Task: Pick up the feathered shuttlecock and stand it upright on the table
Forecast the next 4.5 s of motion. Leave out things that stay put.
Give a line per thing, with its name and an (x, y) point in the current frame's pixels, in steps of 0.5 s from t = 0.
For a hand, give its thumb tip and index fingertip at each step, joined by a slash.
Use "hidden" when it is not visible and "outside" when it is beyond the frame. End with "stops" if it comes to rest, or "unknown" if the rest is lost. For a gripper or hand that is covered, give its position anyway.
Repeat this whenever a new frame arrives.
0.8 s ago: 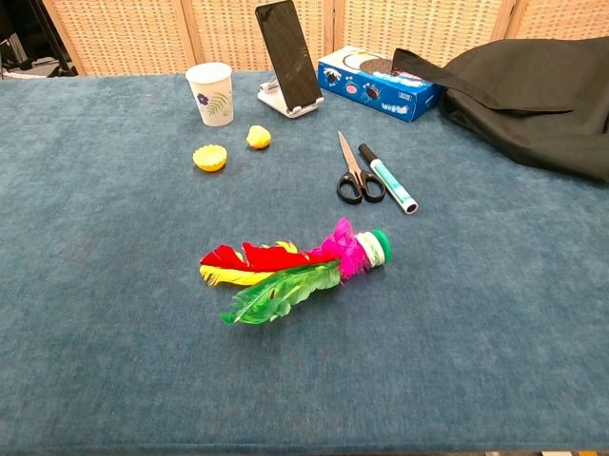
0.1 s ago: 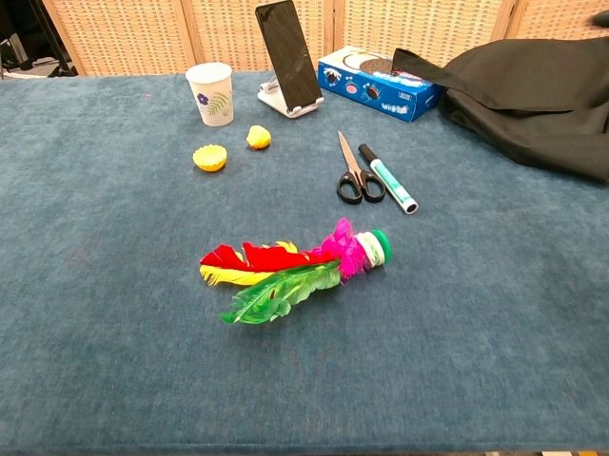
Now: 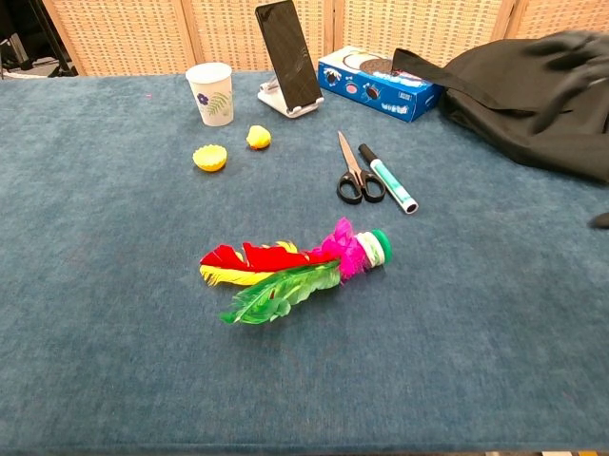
colorful feathered shuttlecock: (297, 269) (297, 269) (297, 269) (296, 271) (284, 266) (252, 218) (280, 180) (322, 188) (358, 189) (379, 195)
five-fingered robot hand: (590, 223)/(535, 130) (431, 250)/(390, 185) (296, 272)/(268, 231) (263, 272)/(247, 242) (256, 256)/(257, 241) (237, 195)/(243, 182) (288, 156)/(292, 145) (335, 169)/(339, 160) (379, 176)/(376, 120) (405, 193)/(394, 65)

